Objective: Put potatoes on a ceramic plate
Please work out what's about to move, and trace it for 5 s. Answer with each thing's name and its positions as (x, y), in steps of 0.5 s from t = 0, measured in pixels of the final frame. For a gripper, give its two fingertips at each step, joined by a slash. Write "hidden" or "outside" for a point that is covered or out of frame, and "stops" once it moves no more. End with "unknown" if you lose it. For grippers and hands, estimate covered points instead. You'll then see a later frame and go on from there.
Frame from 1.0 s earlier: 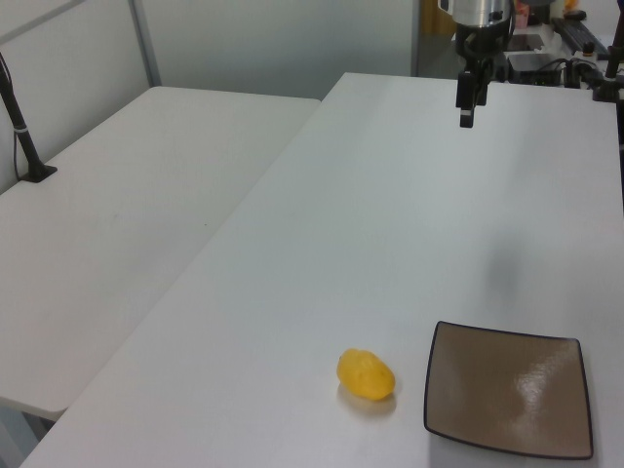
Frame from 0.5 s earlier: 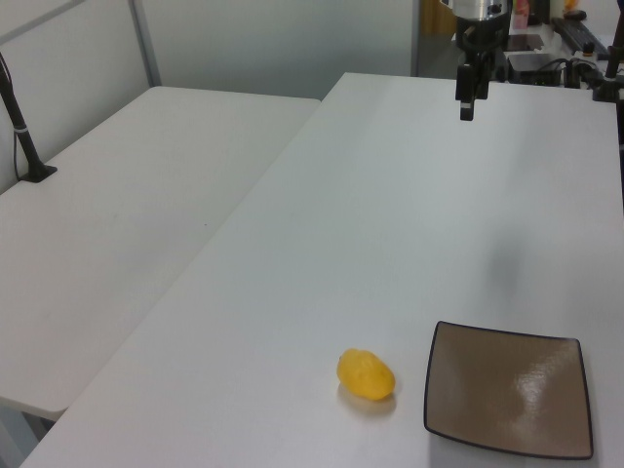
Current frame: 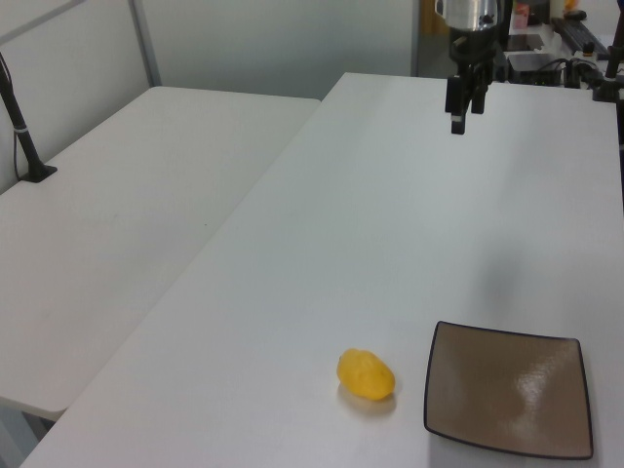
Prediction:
yellow potato: (366, 374) (366, 374) (366, 374) (366, 374) (366, 374) (369, 373) (368, 368) (360, 323) (404, 314) (450, 316) (523, 383)
gripper: (477, 115)/(458, 135) (443, 152)/(417, 169) (414, 218)/(387, 238) (393, 284)/(366, 307) (384, 325)/(356, 352) (384, 352)/(358, 383) (377, 359)/(358, 383) (366, 319)/(346, 340) (406, 302)/(388, 326) (463, 304)/(453, 332) (471, 301)/(458, 340)

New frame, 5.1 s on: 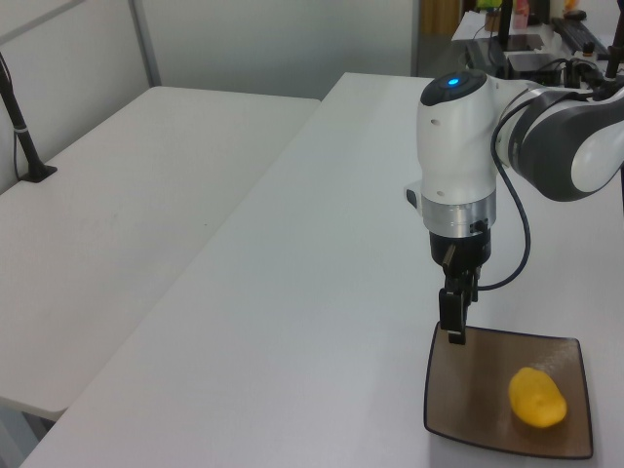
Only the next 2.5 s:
yellow potato: (537, 398) (526, 402) stops
gripper: (471, 301)/(458, 340) (469, 297)/(458, 337) (459, 212)/(453, 246) (469, 129)/(459, 154) (488, 94)/(473, 110) (497, 86)/(482, 101)

